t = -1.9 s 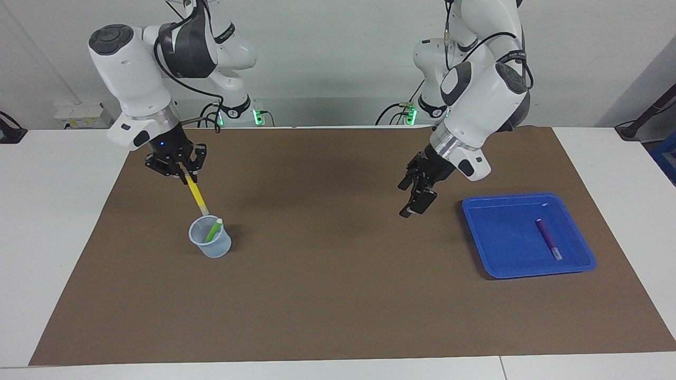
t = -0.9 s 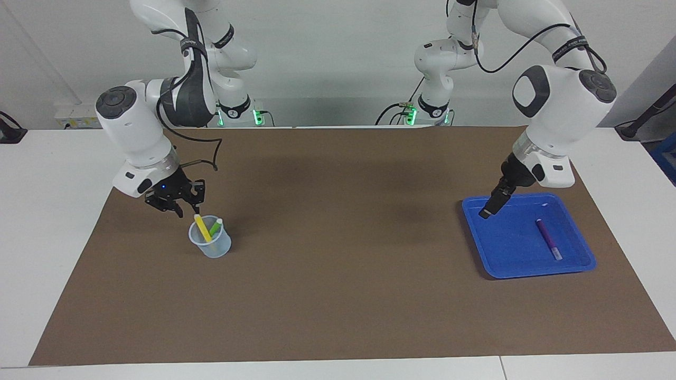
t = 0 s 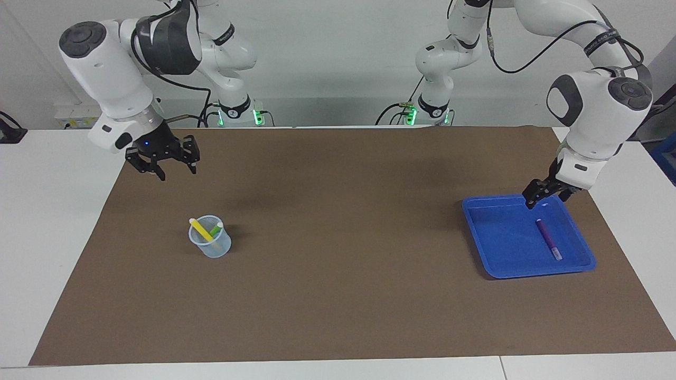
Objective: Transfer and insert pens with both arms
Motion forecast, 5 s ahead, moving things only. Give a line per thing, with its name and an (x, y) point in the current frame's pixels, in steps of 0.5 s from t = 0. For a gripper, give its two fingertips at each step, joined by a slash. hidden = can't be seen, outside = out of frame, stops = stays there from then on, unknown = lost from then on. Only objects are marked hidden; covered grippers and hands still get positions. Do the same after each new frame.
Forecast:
purple pen: (549, 240) (549, 240) (549, 240) (549, 240) (549, 240) (549, 240) (548, 240) (547, 237) (543, 231) (521, 222) (484, 213)
robot's left gripper: (531, 207)/(562, 199) (552, 216)/(586, 211) (550, 232)/(582, 228) (547, 244)/(578, 241) (544, 248)/(574, 245) (544, 248)/(568, 246) (547, 248)/(557, 247) (548, 247)/(553, 246) (548, 240)/(553, 239) (531, 230)/(535, 228) (488, 223)/(491, 219)
robot's right gripper: (165, 177)/(193, 171) (160, 154)/(190, 148) (160, 153)/(190, 147) (157, 149)/(188, 143) (159, 151)/(190, 145) (160, 151)/(191, 145) (156, 150)/(193, 142) (147, 150)/(185, 142) (149, 150)/(187, 142) (161, 150)/(196, 140) (201, 150)/(229, 138)

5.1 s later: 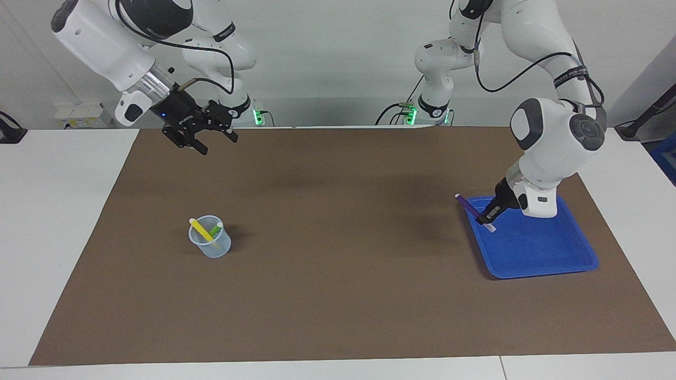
purple pen: (475, 213) (427, 203) (368, 196) (341, 188) (323, 182) (317, 180) (316, 180) (314, 180) (294, 183) (243, 189) (197, 195)
robot's left gripper: (478, 222)/(481, 219) (434, 213)/(435, 208) (377, 204)/(377, 199) (340, 194)/(340, 189) (332, 190)/(332, 186) (324, 188)/(324, 184) (323, 188)/(324, 184) (323, 190)/(323, 182) (326, 194)/(328, 172) (359, 203)/(359, 180) (420, 199)/(418, 176)
robot's right gripper: (209, 152)/(237, 140) (261, 160)/(283, 147) (285, 167)/(306, 154) (293, 174)/(315, 162) (296, 175)/(314, 165) (301, 177)/(313, 170) (304, 176)/(309, 173) (304, 176)/(309, 173) (290, 178)/(296, 175) (233, 183)/(240, 180) (181, 190)/(190, 188)

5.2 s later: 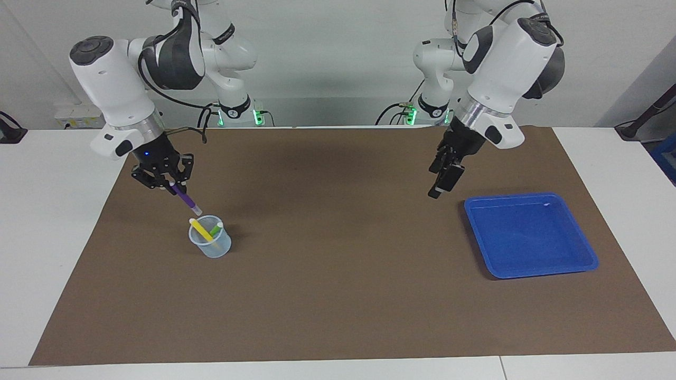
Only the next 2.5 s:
purple pen: (185, 196) (194, 216) (199, 225) (204, 230) stops
robot's left gripper: (435, 196)/(435, 173) (491, 187)/(498, 168) (504, 170)/(529, 158) (502, 163)/(532, 155) (500, 161)/(529, 154) (497, 153)/(530, 149)
robot's right gripper: (175, 193)/(184, 192) (182, 211)/(190, 209) (186, 216)/(194, 214) (175, 215)/(205, 210) (163, 186)/(198, 180) (155, 150)/(192, 144)

